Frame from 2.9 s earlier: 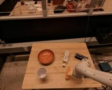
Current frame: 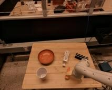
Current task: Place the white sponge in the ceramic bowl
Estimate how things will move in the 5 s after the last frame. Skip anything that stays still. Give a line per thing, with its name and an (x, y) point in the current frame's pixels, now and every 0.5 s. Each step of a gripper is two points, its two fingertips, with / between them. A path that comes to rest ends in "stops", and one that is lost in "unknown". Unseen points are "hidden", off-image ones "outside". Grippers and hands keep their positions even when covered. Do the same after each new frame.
robot's right gripper: (80, 82)/(68, 78) (80, 82)/(68, 78) (80, 82)/(68, 78) (80, 82)/(68, 78) (79, 82)/(68, 78) (76, 81)/(72, 79) (80, 82)/(69, 78) (84, 80)/(71, 75) (94, 76)/(79, 70) (94, 76)/(80, 70) (92, 76)/(79, 70)

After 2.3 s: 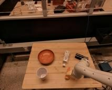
robot's right gripper: (77, 81)/(70, 79) (78, 81)/(70, 78) (81, 82)/(68, 77) (91, 77)/(77, 72) (96, 75)/(81, 70) (92, 76)/(78, 70) (91, 77)/(78, 70) (90, 78)/(77, 71) (88, 79)/(76, 72) (92, 76)/(79, 70) (92, 75)/(79, 72)

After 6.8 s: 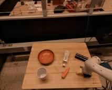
blue sponge: (86, 72) (85, 71) (84, 71) (84, 69) (73, 61) (63, 53) (53, 48) (43, 48) (40, 50) (44, 54) (44, 54)
robot's right gripper: (89, 76)/(78, 75) (86, 76)/(81, 76) (84, 76)/(83, 76) (84, 74)/(83, 73) (76, 61)/(76, 61) (65, 54)/(64, 54) (52, 52)/(52, 52) (41, 52)/(40, 52) (40, 54)/(39, 54) (46, 57)/(43, 58) (49, 56)/(40, 59)

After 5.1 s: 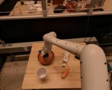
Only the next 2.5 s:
blue sponge: (44, 54) (47, 57) stops
robot's right gripper: (49, 56)/(40, 59) (52, 54)/(42, 57) (53, 53)/(43, 55) stops

